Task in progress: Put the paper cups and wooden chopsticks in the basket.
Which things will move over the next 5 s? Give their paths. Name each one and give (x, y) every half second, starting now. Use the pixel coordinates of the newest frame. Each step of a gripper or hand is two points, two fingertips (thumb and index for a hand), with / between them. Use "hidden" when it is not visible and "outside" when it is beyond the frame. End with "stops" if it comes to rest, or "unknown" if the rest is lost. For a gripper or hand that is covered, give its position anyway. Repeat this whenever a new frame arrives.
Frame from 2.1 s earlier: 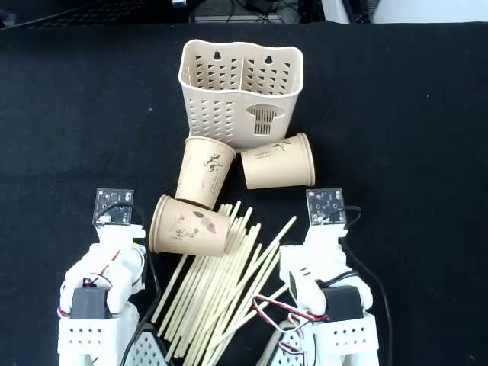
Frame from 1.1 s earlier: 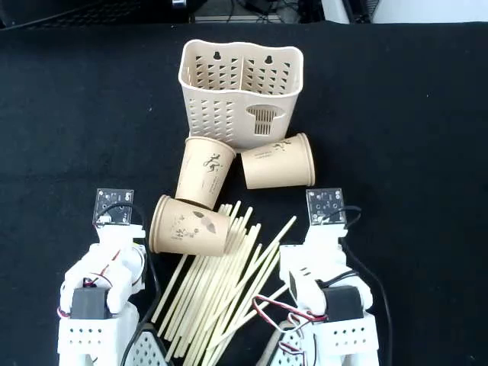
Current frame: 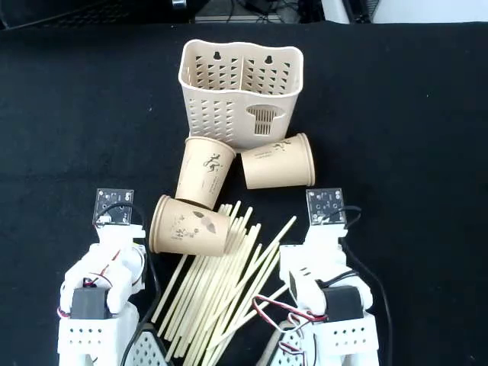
brown paper cup: (278, 162) (278, 162) (278, 162) (278, 162) (278, 162) (278, 162) (266, 159) (316, 211) (349, 237) (356, 241) (355, 241)
right gripper: (302, 255)/(308, 255) (300, 252)/(306, 252) (297, 184)/(303, 183) (315, 147)/(327, 147) (311, 150)/(335, 149) (303, 159)/(332, 156) (295, 164)/(317, 158) (338, 202)/(347, 199) (380, 228)/(386, 226) (386, 236)/(408, 232) (381, 247)/(406, 239)

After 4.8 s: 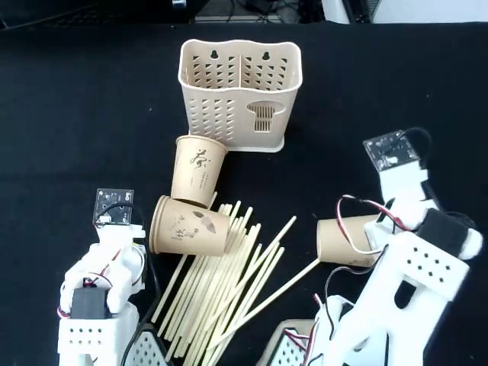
brown paper cup: (356, 241) (354, 242) (326, 230) (309, 220) (308, 218) (307, 219) (307, 219) (307, 219) (305, 219) (303, 218) (300, 217)
right gripper: (382, 246)/(408, 237) (379, 249)/(403, 242) (352, 251)/(373, 239) (342, 256)/(364, 241) (350, 249)/(387, 225) (351, 242)/(392, 207) (340, 245)/(377, 213) (329, 249)/(354, 220) (323, 247)/(342, 222) (319, 241)/(337, 219) (316, 235)/(332, 216)

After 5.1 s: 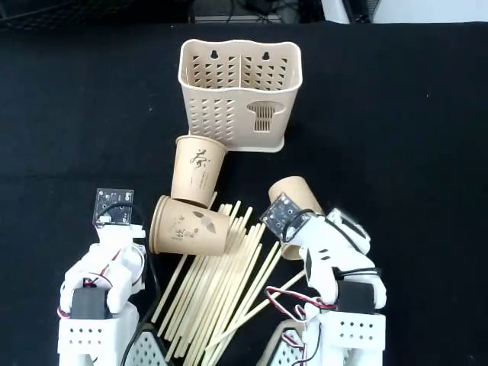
brown paper cup: (300, 217) (307, 227) (351, 213) (361, 194) (377, 178) (383, 166) (388, 158) stops
right gripper: (315, 234)/(331, 215) (325, 230)/(331, 226) (370, 216)/(376, 213) (384, 201)/(390, 199) (405, 175)/(411, 175) (406, 166)/(412, 168) (407, 159)/(419, 164) (396, 143)/(415, 144) (347, 171)/(368, 165) (290, 235)/(309, 221) (268, 271)/(277, 249)

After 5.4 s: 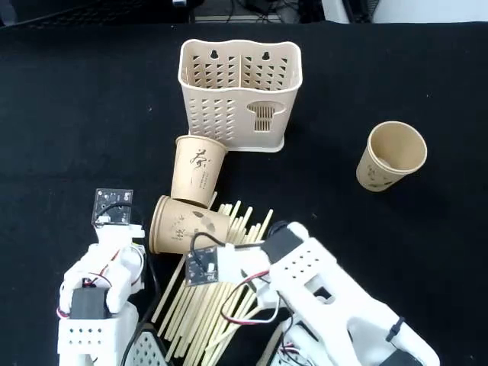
brown paper cup: (197, 171) (197, 171) (196, 168) (188, 158) (188, 163) (188, 163) (188, 163) (184, 161) (168, 148) (152, 136) (136, 112)
brown paper cup: (189, 226) (189, 226) (182, 222) (162, 209) (163, 213) (163, 213) (163, 213) (160, 213) (150, 212) (141, 210) (141, 206)
pile of wooden chopsticks: (218, 285) (216, 285) (206, 274) (199, 262) (199, 261) (199, 261) (199, 261) (199, 260) (198, 259) stops
left gripper: (130, 255)/(136, 255) (106, 256)/(112, 255) (101, 257)/(107, 256) (101, 257)/(107, 256) (95, 238)/(101, 236) (89, 197)/(98, 193) (126, 205)/(141, 203) (134, 210)/(149, 207) (140, 215)/(152, 215) (147, 220)/(154, 223) (149, 216)/(156, 219)
right gripper: (257, 294)/(258, 265) (252, 293)/(253, 266) (257, 272)/(260, 255) (276, 253)/(280, 242) (273, 246)/(278, 234) (281, 232)/(288, 225) (279, 229)/(286, 223) stops

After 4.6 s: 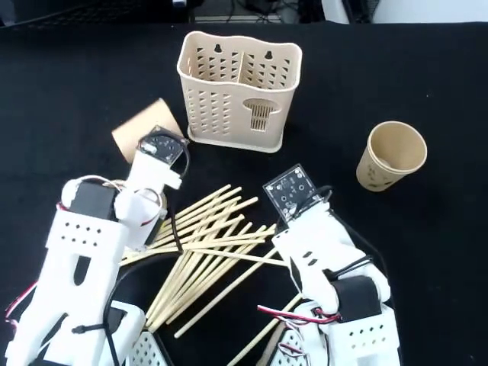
brown paper cup: (149, 133) (133, 107) (133, 107) (133, 107) (133, 107) (133, 107) (133, 107) (133, 107) (132, 107) (121, 118) (98, 143)
brown paper cup: (139, 210) (141, 205) (168, 227) (171, 216) (168, 201) (160, 176) (153, 156) (153, 156) (153, 156) (153, 160) (151, 168)
left gripper: (148, 221)/(155, 224) (149, 215)/(156, 218) (176, 244)/(194, 261) (172, 230)/(190, 240) (159, 215)/(180, 221) (117, 197)/(143, 196) (85, 170)/(116, 163) (101, 105)/(131, 96) (124, 86)/(149, 80) (126, 104)/(144, 102) (106, 123)/(118, 122)
right gripper: (279, 229)/(286, 223) (279, 228)/(286, 223) (278, 218)/(286, 213) (271, 211)/(283, 205) (256, 199)/(279, 189) (250, 191)/(277, 180) (245, 190)/(275, 177) (248, 214)/(275, 198) (249, 224)/(275, 206) stops
human hand: outside outside outside outside outside outside outside (72, 353)/(50, 354) (84, 348)/(66, 345) outside outside

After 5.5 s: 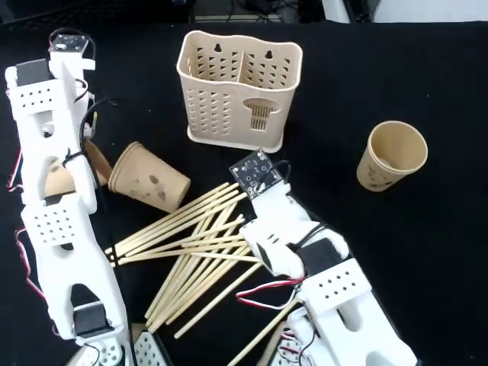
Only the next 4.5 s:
brown paper cup: (75, 168) (63, 172) (91, 181) (168, 164) (180, 167) (193, 170) (206, 172) (214, 170) (221, 168) (220, 176)
left gripper: (87, 142)/(92, 141) (66, 135)/(72, 134) (89, 143)/(95, 141) (144, 133)/(151, 133) (160, 138)/(167, 139) (177, 142)/(182, 144) (193, 146)/(198, 149) (192, 149)/(199, 152) (190, 150)/(214, 158) (152, 148)/(187, 160)
right gripper: (248, 226)/(274, 208) (249, 227)/(274, 210) (249, 210)/(275, 194) (252, 181)/(288, 168) (244, 176)/(277, 163) (237, 171)/(266, 159) (230, 165)/(255, 155) (238, 155)/(254, 149) (245, 146)/(252, 144) (242, 155)/(249, 151)

